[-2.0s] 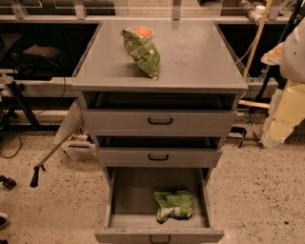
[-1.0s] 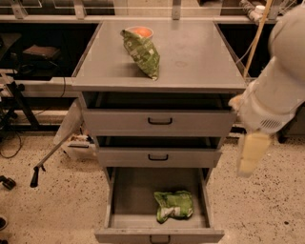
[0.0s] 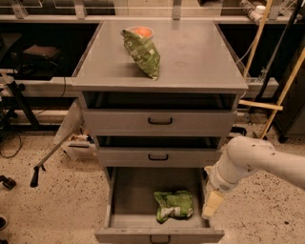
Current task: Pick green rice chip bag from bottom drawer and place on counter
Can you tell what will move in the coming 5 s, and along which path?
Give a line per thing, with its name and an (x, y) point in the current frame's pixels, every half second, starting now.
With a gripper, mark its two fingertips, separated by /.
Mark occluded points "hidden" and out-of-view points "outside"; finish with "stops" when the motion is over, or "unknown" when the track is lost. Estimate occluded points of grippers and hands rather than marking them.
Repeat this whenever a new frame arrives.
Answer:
robot gripper: (205, 217)/(205, 168) (199, 226)/(202, 184) (193, 237)/(197, 198) (187, 226)/(197, 190) (180, 214)/(197, 183) (174, 207)/(196, 177) (170, 209)/(192, 176) (160, 215)/(181, 180) (158, 213)/(182, 178) (162, 203)/(186, 172) (161, 203)/(184, 171)

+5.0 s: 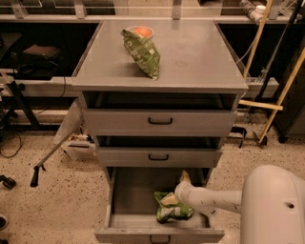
green rice chip bag: (174, 206) (174, 206) (173, 207) (175, 208) (180, 209) (180, 207) (182, 202) (190, 189) (203, 176) (209, 171) (214, 163)
robot gripper: (161, 203)/(184, 171) (158, 206)/(177, 175) (156, 207)/(173, 176) (157, 210)/(173, 180) (163, 212)/(179, 182) (164, 209)/(175, 187) (167, 201)/(175, 189) (177, 187)/(183, 180) (190, 174)/(197, 169) (195, 168)/(203, 162) (200, 160)/(207, 154)

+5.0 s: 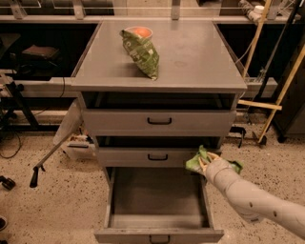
green rice chip bag: (214, 163) (228, 135) (242, 105) (249, 69) (253, 65) (250, 46) hidden hidden hidden (208, 25) (215, 24)
robot gripper: (200, 160)/(207, 154) (214, 130)/(223, 125) (226, 98)/(237, 94) (228, 59)/(241, 53) (231, 55)/(244, 49) (225, 36)/(239, 30) outside outside outside (201, 24)/(207, 16) (208, 24)/(214, 16)

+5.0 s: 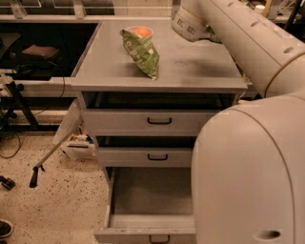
green rice chip bag: (215, 24) (215, 24) (210, 39) (204, 54) (203, 55) (203, 56) (203, 57) (203, 57) (204, 58) stops
robot gripper: (208, 24)/(214, 16) (207, 25)/(214, 17) (202, 38)/(209, 31) (197, 52)/(203, 45) (195, 53)/(202, 46) (192, 54)/(203, 44) (186, 58)/(208, 39) (186, 59)/(209, 38) (193, 59)/(216, 36) (210, 62)/(234, 36) (240, 72)/(265, 37)

